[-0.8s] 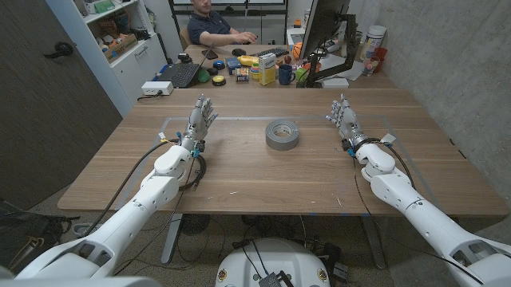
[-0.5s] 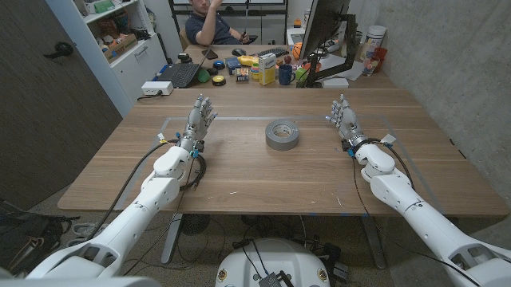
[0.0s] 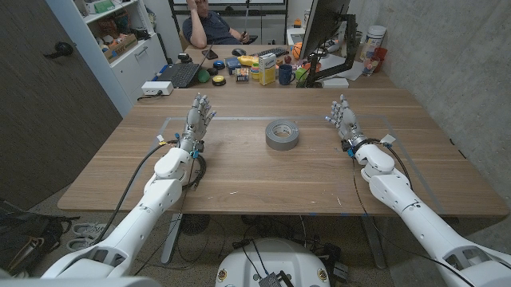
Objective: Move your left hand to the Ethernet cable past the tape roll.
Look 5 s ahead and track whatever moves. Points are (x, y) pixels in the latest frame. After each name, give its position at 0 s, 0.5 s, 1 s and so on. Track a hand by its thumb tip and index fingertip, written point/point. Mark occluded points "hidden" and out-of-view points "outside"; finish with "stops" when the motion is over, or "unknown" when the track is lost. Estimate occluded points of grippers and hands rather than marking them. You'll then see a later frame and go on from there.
left robot hand: (199, 93)/(205, 96) (187, 94)/(189, 93) (176, 95)/(173, 90) (165, 93)/(153, 86) (166, 89)/(139, 76) (178, 93)/(145, 67) (190, 105)/(161, 71) (199, 117)/(174, 83) (202, 128)/(182, 98) (204, 138)/(188, 113) (205, 148)/(194, 128)

